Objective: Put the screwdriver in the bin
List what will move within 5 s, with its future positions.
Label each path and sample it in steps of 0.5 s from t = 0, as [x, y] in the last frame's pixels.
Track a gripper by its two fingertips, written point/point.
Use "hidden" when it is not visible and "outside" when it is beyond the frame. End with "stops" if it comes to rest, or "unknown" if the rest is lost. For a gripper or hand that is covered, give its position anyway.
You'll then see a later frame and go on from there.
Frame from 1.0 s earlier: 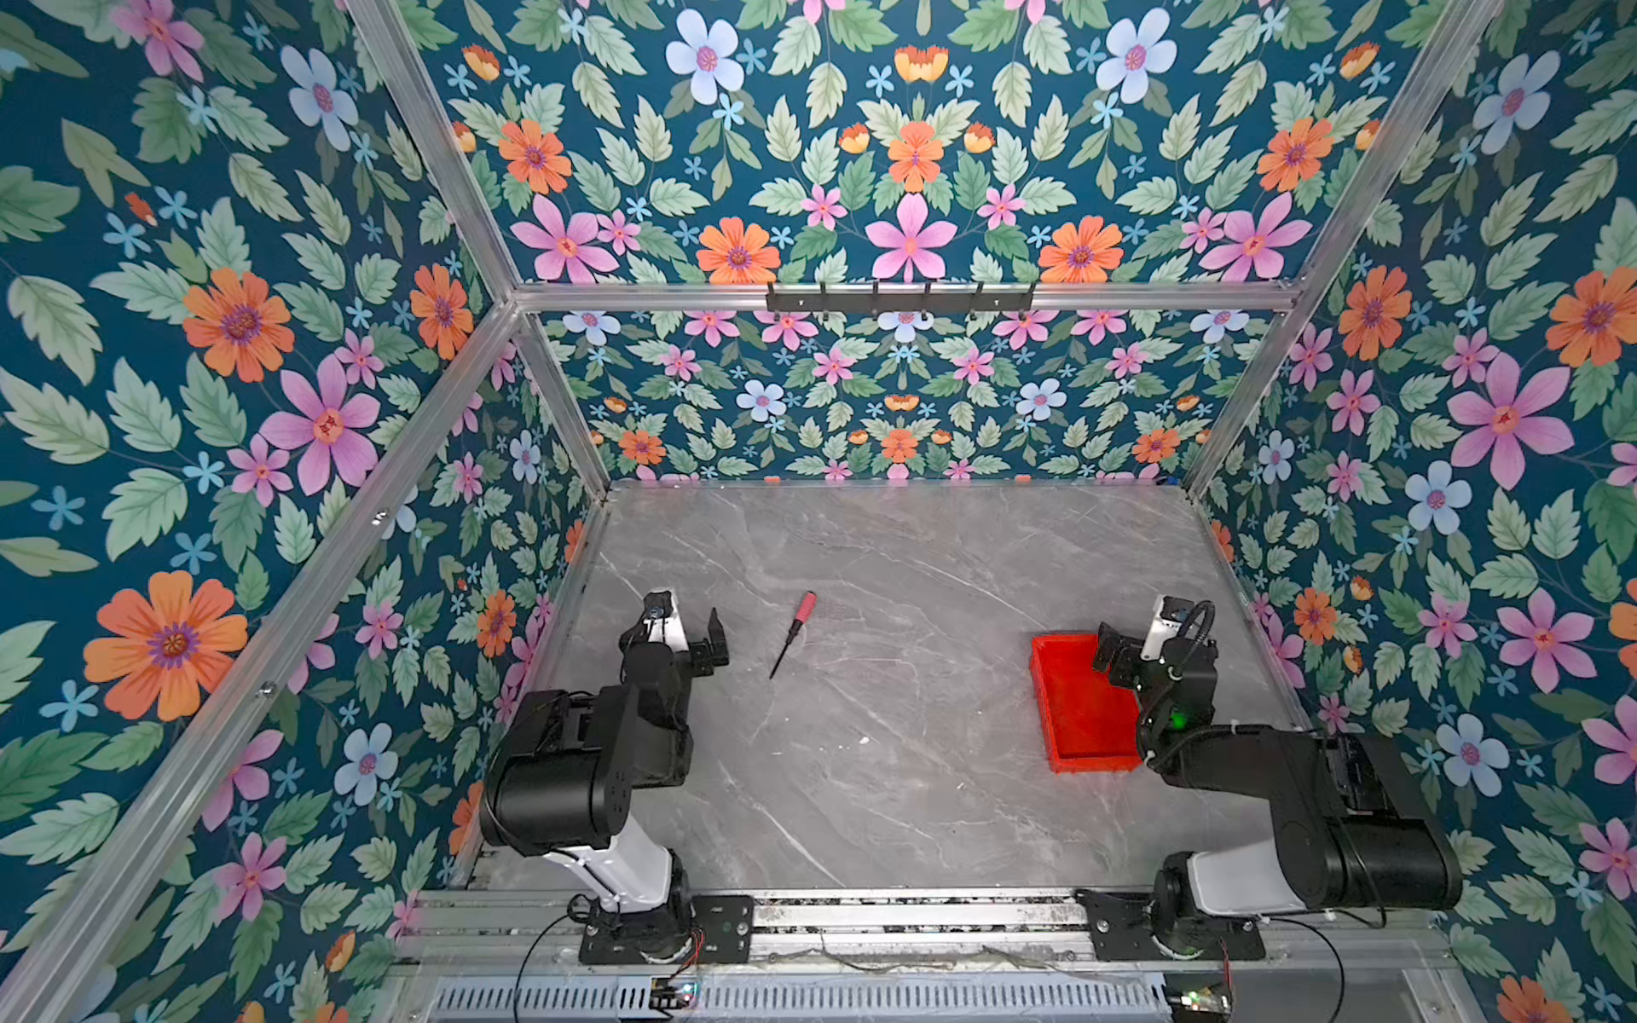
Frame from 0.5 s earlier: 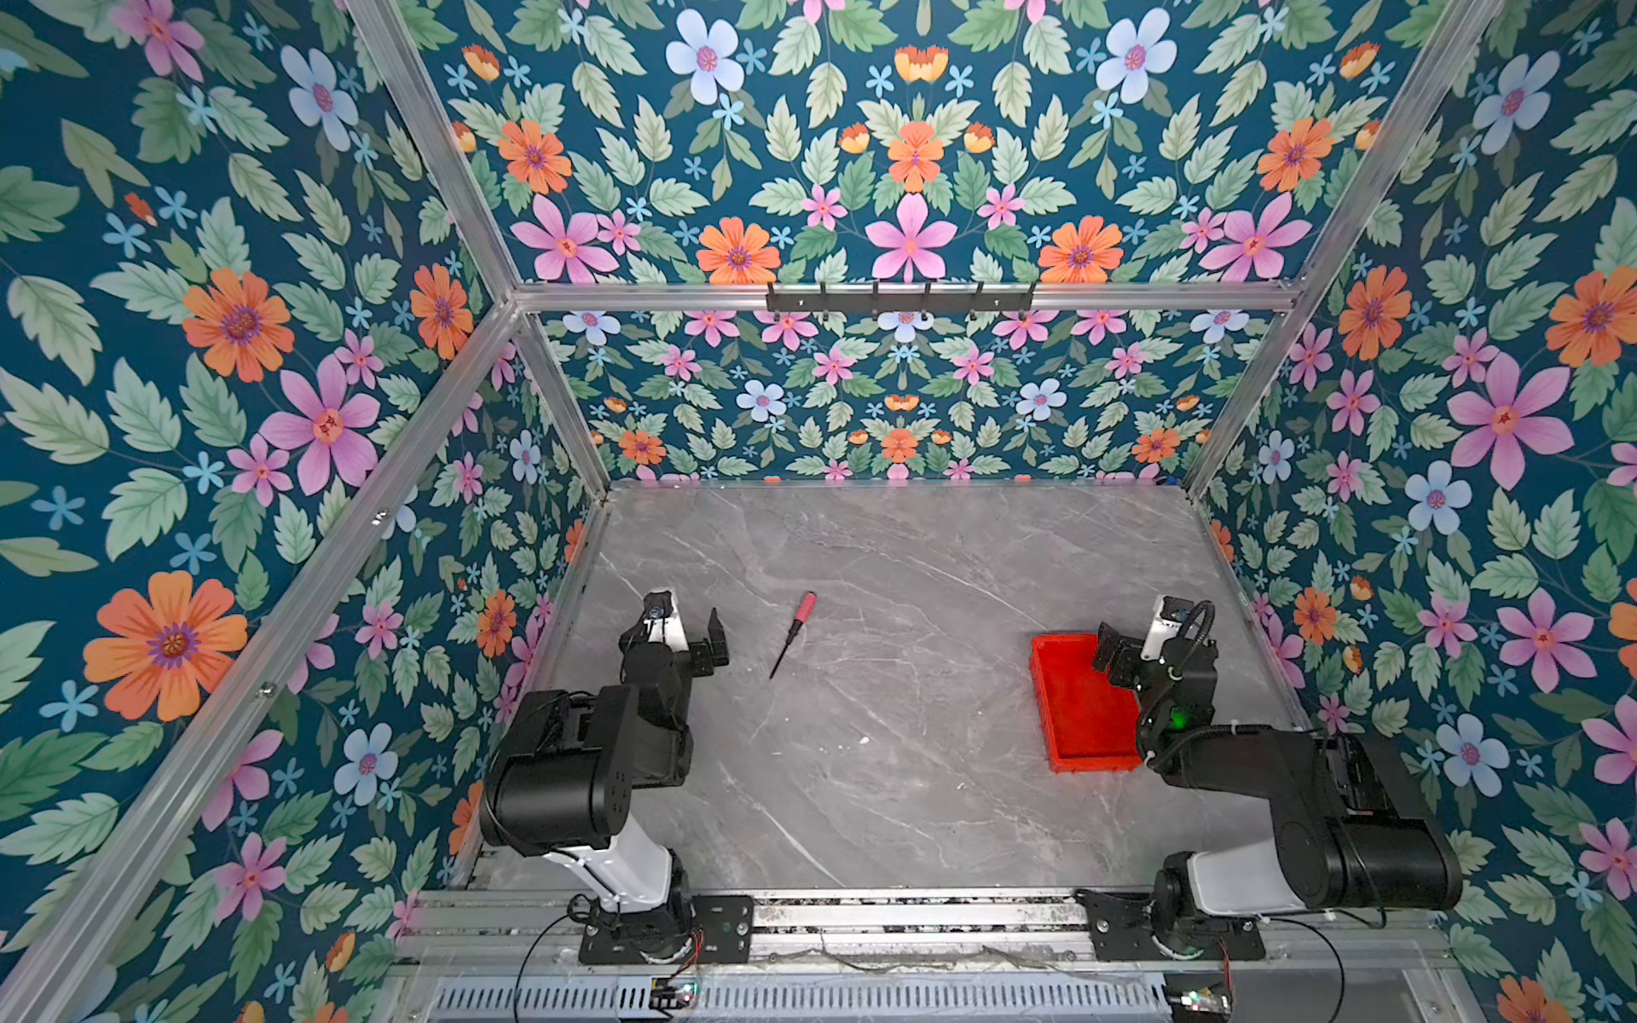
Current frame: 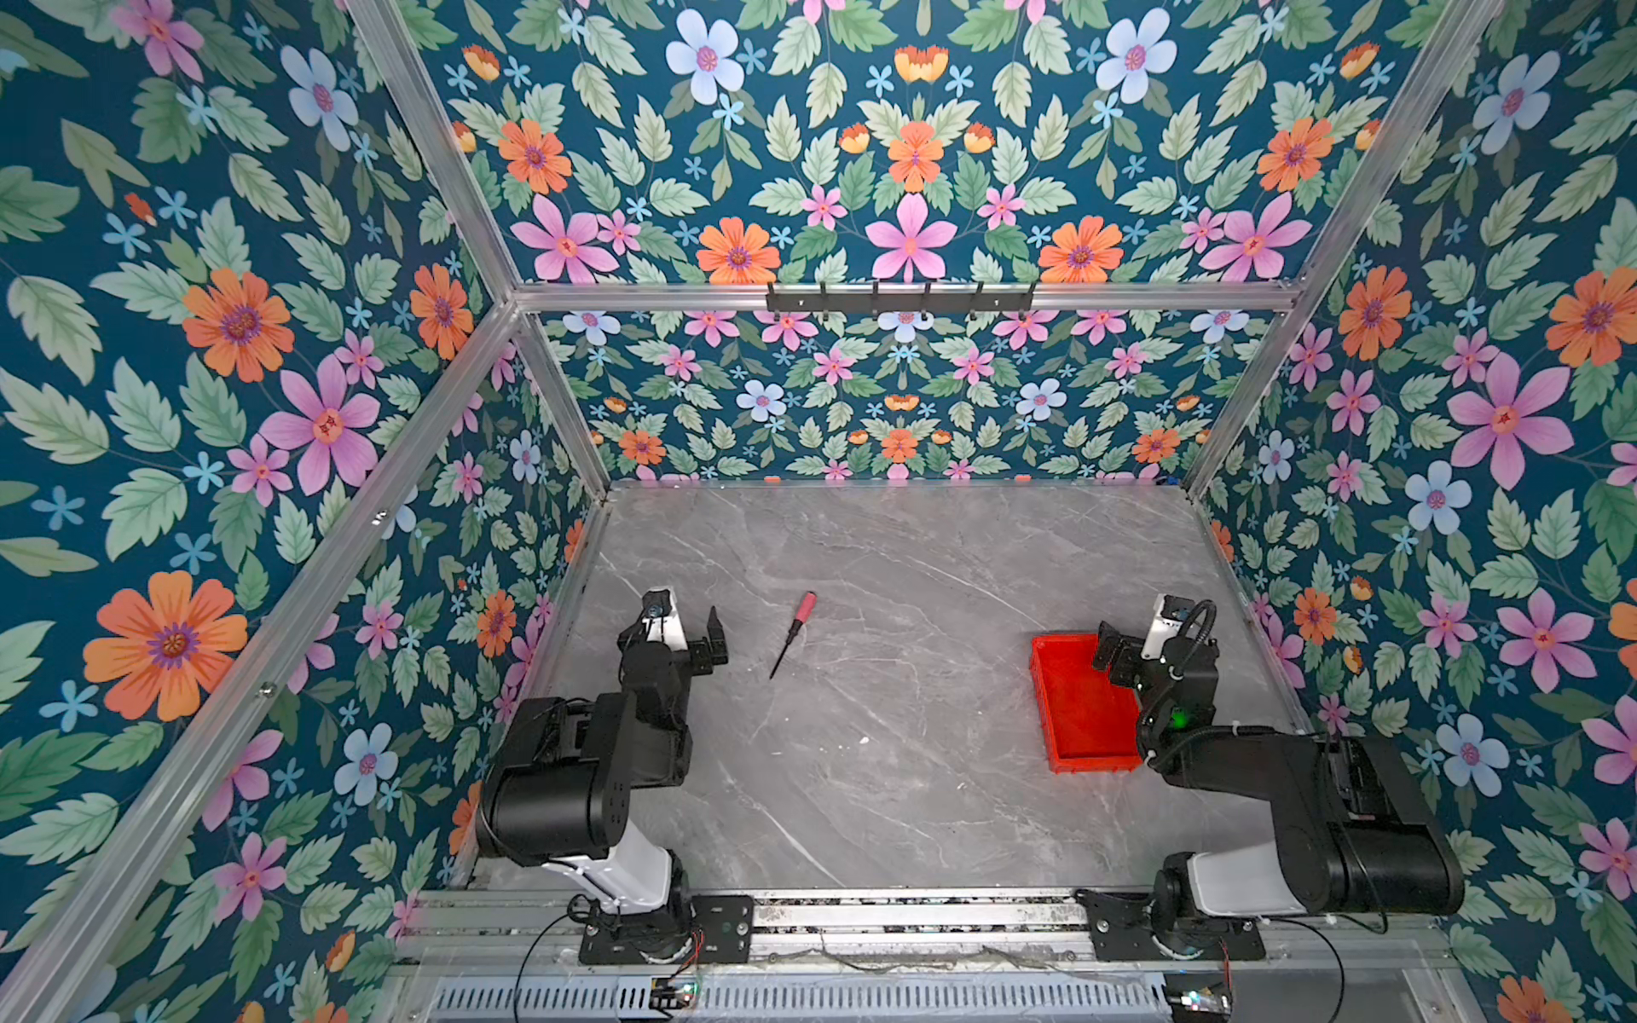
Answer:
red-handled screwdriver: [793, 632] [793, 632] [793, 632] [793, 632] [793, 632] [803, 634] [803, 634] [790, 637] [814, 581] [847, 556] [869, 550]
robot's left gripper: [651, 615]/[713, 610] [660, 582]/[724, 582] [731, 566]/[791, 577] [764, 578]/[820, 584] [772, 601]/[814, 605] [780, 606]/[810, 610] [788, 609]/[814, 612] [798, 611]/[805, 611] [810, 551]/[820, 550] [850, 515]/[857, 514] [870, 510]/[874, 509]
robot's right gripper: [1104, 623]/[1164, 633] [1109, 601]/[1171, 608] [1052, 613]/[1114, 597] [950, 665]/[995, 618] [915, 673]/[956, 622] [915, 673]/[956, 622] [918, 672]/[960, 621] [918, 672]/[960, 621] [916, 610]/[962, 586] [896, 571]/[921, 575] [873, 567]/[882, 568]

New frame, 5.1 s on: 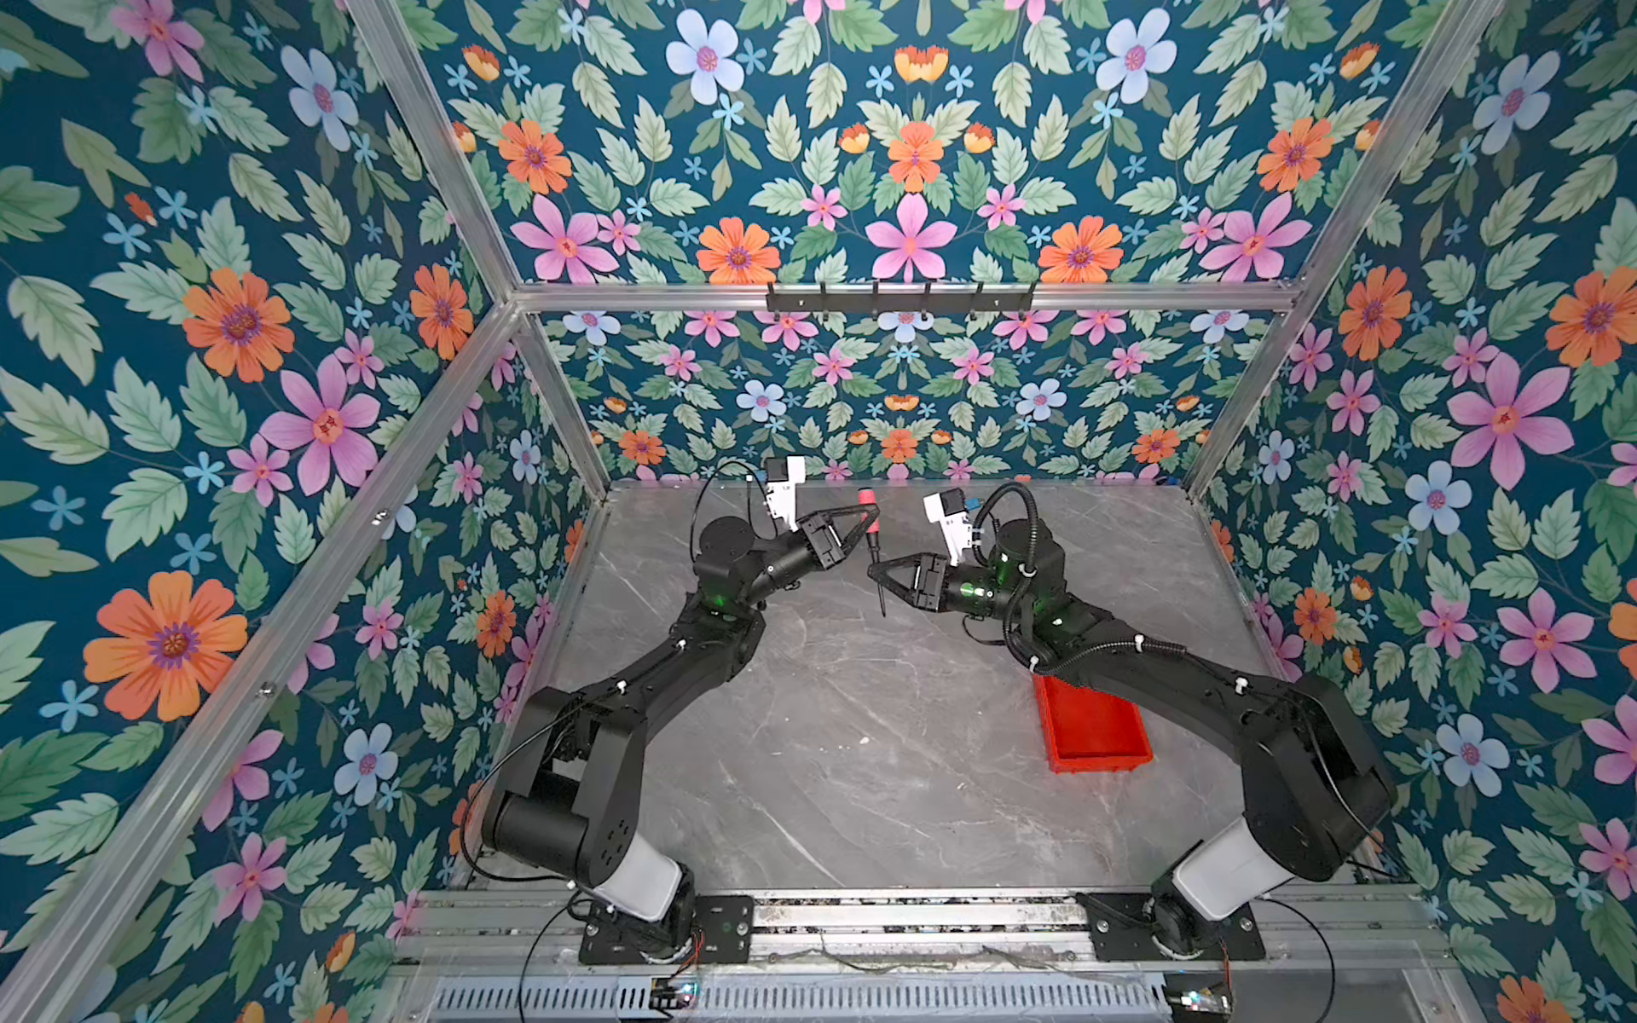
red-handled screwdriver: [872, 550] [879, 554] [932, 576] [1048, 647] [1107, 685] [1086, 695] [1075, 700] stops
robot's left gripper: [872, 509]/[876, 508] [872, 516]/[875, 515] [847, 516]/[880, 536] [890, 548]/[923, 603] [929, 576]/[949, 642] [931, 589]/[949, 656] [931, 592]/[947, 660] [812, 561]/[856, 597] [665, 600]/[727, 602] [650, 621]/[711, 616] [657, 620]/[718, 616]
robot's right gripper: [870, 569]/[876, 569] [871, 574]/[871, 574] [924, 591]/[924, 591] [1059, 682]/[1061, 682] [1099, 716]/[1100, 716] [1073, 703]/[1074, 704] [1056, 694]/[1081, 706] [1055, 640]/[1115, 657] [1094, 620]/[1156, 631] [1109, 632]/[1169, 644] [1100, 623]/[1159, 632]

